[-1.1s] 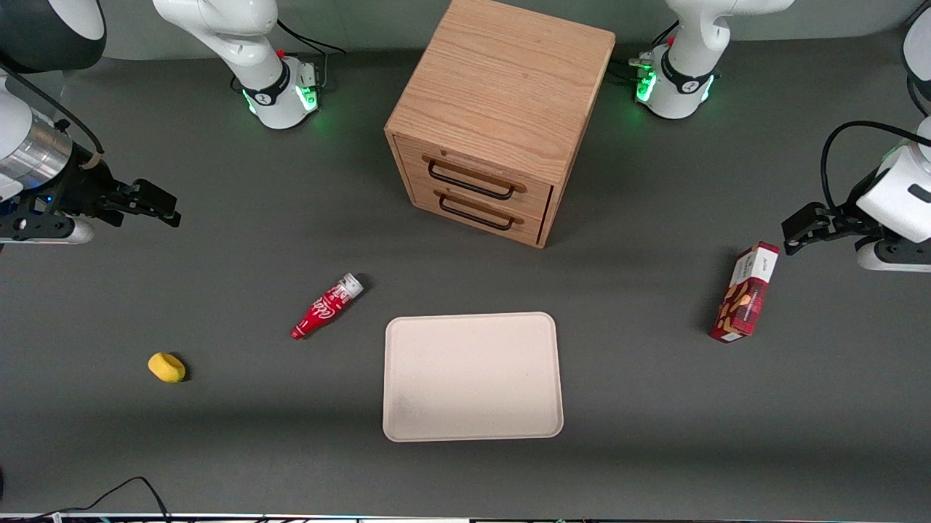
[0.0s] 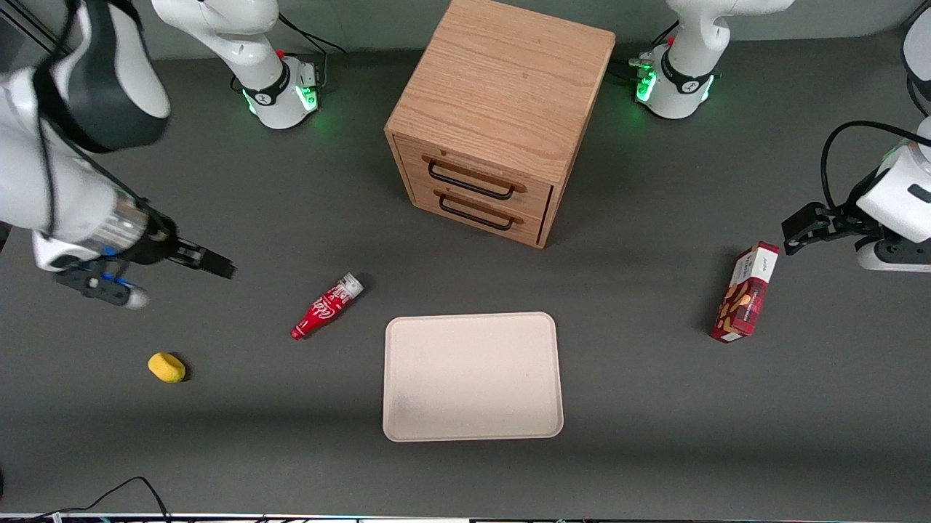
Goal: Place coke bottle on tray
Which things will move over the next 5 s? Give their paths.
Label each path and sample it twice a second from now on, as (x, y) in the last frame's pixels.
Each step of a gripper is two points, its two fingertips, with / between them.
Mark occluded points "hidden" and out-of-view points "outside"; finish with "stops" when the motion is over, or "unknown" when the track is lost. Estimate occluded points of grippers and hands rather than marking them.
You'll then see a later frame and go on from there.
red coke bottle: (329, 305) (329, 305) (329, 305) (329, 305) (331, 308) (327, 312) (322, 316) (322, 340) (340, 357) (385, 364) (399, 367)
gripper: (192, 258)/(233, 273) (283, 267)/(315, 297) (314, 292)/(340, 321) (319, 289)/(342, 318) (327, 296)/(344, 319) (329, 300)/(342, 317) (317, 308)/(333, 324) (296, 330)/(318, 343) (346, 353)/(371, 360) (379, 358)/(403, 357) (387, 363)/(410, 360)

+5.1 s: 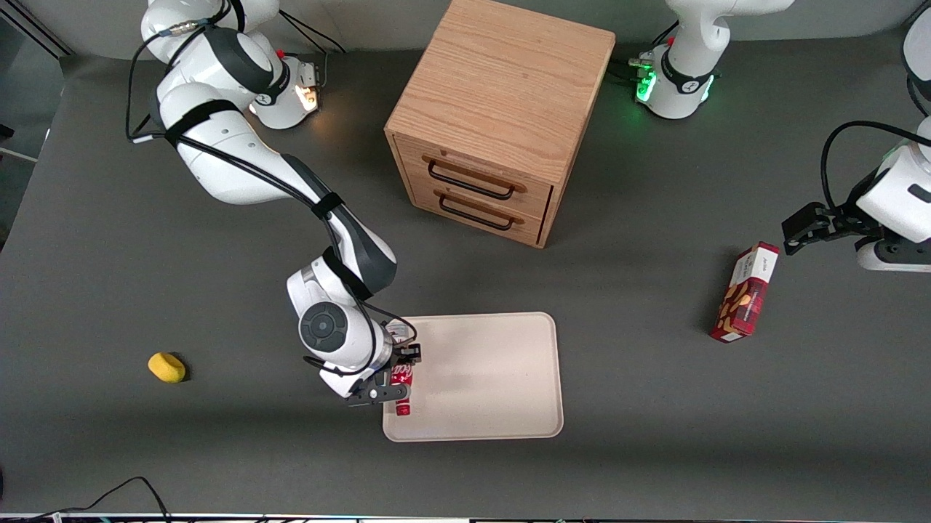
gripper: (390, 365)/(413, 362) (391, 371)/(413, 368) (381, 373)/(419, 369) (380, 376)/(419, 371) (380, 374)/(419, 370) (381, 374)/(419, 369) (378, 376)/(418, 372) (351, 373)/(393, 372) (231, 316)/(280, 320) (164, 250)/(215, 251) (137, 221)/(190, 222)

